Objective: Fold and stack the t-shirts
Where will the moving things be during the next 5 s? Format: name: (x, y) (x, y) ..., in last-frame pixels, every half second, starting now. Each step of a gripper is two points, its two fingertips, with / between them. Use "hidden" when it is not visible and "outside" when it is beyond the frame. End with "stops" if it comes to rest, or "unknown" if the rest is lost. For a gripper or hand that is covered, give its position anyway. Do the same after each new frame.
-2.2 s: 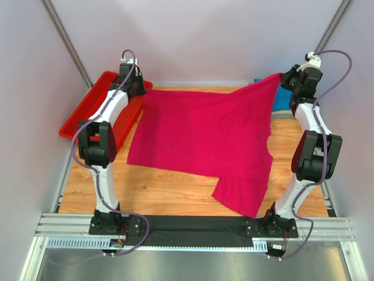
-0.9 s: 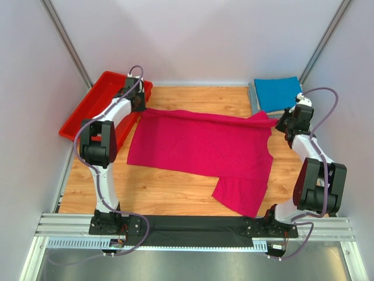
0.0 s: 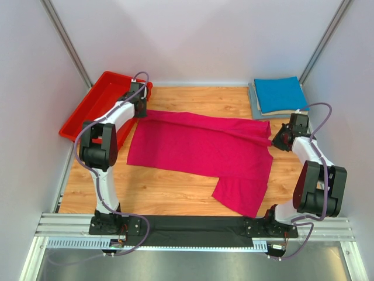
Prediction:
magenta t-shirt: (207, 152) (207, 152) (207, 152) (209, 153) (218, 155) stops
robot's left gripper: (140, 116)/(140, 116) (137, 118)/(141, 118) (150, 119)/(157, 119) (150, 161)/(155, 160) (154, 175)/(161, 173) (151, 145)/(159, 142) (143, 137)/(151, 134) (141, 132)/(148, 130) (141, 134)/(148, 131) (140, 127)/(147, 125) (140, 131)/(147, 129)
robot's right gripper: (273, 144)/(273, 144) (270, 149)/(272, 150) (265, 162)/(267, 164) (269, 173)/(271, 174) (283, 173)/(284, 174) (266, 140)/(271, 144) (246, 125)/(252, 127) (246, 131)/(251, 133) (247, 136)/(247, 136) (243, 145)/(243, 145) (248, 144)/(253, 145)

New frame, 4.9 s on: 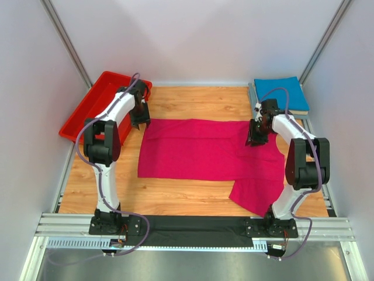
robot's left gripper: (140, 129)/(147, 127) (143, 138)/(150, 136) (144, 137)/(151, 136) (145, 138)/(150, 136) (148, 133)/(148, 133) (145, 130)/(146, 130) (145, 135)/(150, 133) (146, 136)/(150, 135) stops
robot's right gripper: (247, 145)/(251, 146) (271, 150)/(276, 153) (276, 156)/(281, 160) (276, 159)/(280, 162) (278, 158)/(278, 158) (278, 153)/(278, 153) stops

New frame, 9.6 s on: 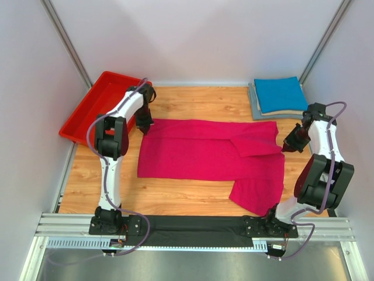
robot's left gripper: (145, 134)/(145, 134) (145, 134)/(145, 134) (144, 135)/(144, 135) (144, 135)/(144, 135) (142, 132)/(151, 131) (144, 146)/(152, 143) stops
robot's right gripper: (283, 151)/(283, 151) (283, 153)/(283, 153) (283, 156)/(283, 156) (282, 161)/(282, 161) (276, 156)/(279, 158) (237, 153)/(238, 153) (241, 156)/(242, 156) (241, 156)/(243, 156) (243, 157)/(243, 157) (240, 156)/(240, 156) (233, 159)/(233, 159)

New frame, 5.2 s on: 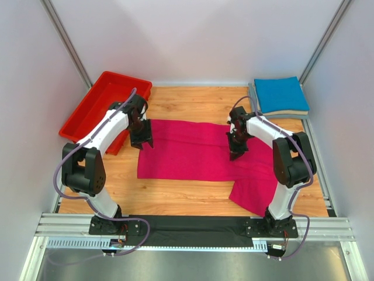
magenta t-shirt: (219, 158) (219, 158) (219, 158) (219, 158) (219, 154) (219, 152) stops
robot's left gripper: (144, 149)/(153, 147) (144, 153)/(154, 151) (150, 161)/(159, 158) (160, 131)/(168, 128) (157, 129)/(166, 126) (156, 125)/(165, 121) (154, 142)/(165, 137) (159, 148)/(168, 144) (155, 149)/(164, 146) (141, 164)/(148, 158) (137, 173)/(144, 167)
robot's right gripper: (231, 160)/(232, 160) (244, 165)/(253, 172) (260, 185)/(266, 193) (265, 144)/(272, 149) (269, 134)/(276, 138) (268, 129)/(276, 135) (269, 181)/(275, 192) (268, 199)/(270, 209) (269, 201)/(269, 201) (272, 198)/(272, 198) (268, 183)/(268, 183)

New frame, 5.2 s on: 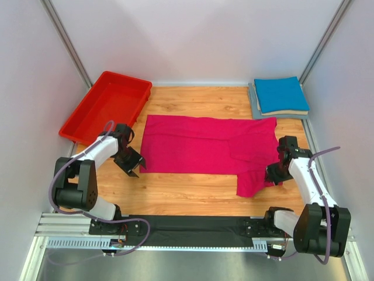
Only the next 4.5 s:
magenta t-shirt: (217, 149) (216, 148) (216, 147) (215, 147) (215, 147) (214, 146) (214, 146) (214, 145) (214, 139) (214, 138)
robot's left gripper: (138, 176)/(145, 169) (141, 175)/(146, 169) (139, 175)/(144, 168) (137, 177)/(139, 168) (141, 179)/(142, 171) (142, 175)/(143, 167) (143, 172)/(143, 172) (142, 165)/(142, 165) (143, 150)/(143, 150) (147, 136)/(147, 136)
robot's right gripper: (266, 181)/(266, 181) (266, 174)/(266, 174) (266, 173)/(266, 173) (265, 170)/(265, 170) (264, 168)/(264, 168) (264, 166)/(264, 166) (268, 164)/(268, 164) (279, 161)/(279, 161) (281, 136)/(281, 136) (277, 131)/(277, 131)

